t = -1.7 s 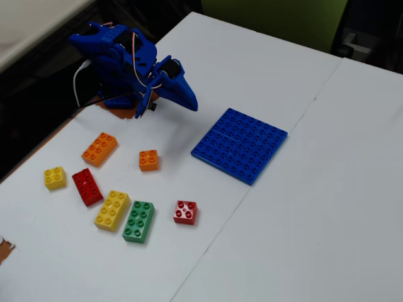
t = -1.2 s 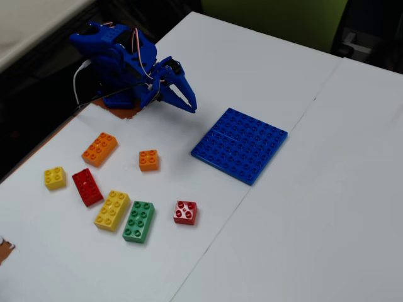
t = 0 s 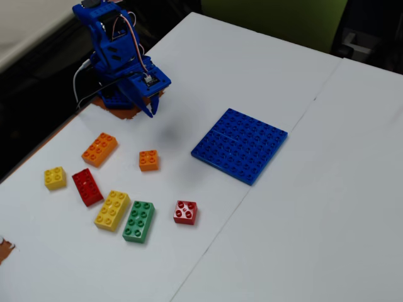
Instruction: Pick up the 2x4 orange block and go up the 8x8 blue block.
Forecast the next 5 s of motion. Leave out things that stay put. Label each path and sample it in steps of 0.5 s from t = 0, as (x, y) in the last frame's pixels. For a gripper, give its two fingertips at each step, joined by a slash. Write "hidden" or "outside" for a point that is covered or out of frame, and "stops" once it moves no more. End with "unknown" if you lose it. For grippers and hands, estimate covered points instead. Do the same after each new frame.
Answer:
orange 2x4 block: (100, 149) (100, 149) (100, 149) (100, 149) (100, 149) (100, 149) (100, 149) (104, 143) (151, 133) (210, 102) (237, 88)
gripper: (153, 117)/(153, 117) (117, 121)/(128, 120) (88, 133)/(121, 136) (92, 138)/(120, 143) (87, 146)/(112, 151) (88, 148)/(108, 152) (94, 150)/(108, 152) (91, 148)/(105, 148) (143, 147)/(158, 142) (217, 115)/(230, 104) (235, 99)/(245, 89)

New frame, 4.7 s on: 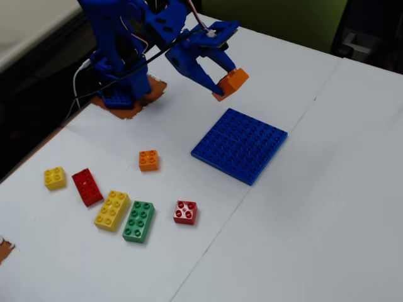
orange 2x4 block: (230, 85) (241, 91) (238, 89) (241, 96) (244, 103) (240, 104) stops
gripper: (226, 98)/(237, 87) (237, 101)/(246, 90) (235, 101)/(244, 90) (237, 112)/(246, 101) (240, 113)/(249, 102) (234, 114)/(244, 104) (236, 116)/(247, 107) (234, 117)/(246, 107) (233, 116)/(244, 107) (235, 114)/(245, 104) (236, 113)/(245, 103)

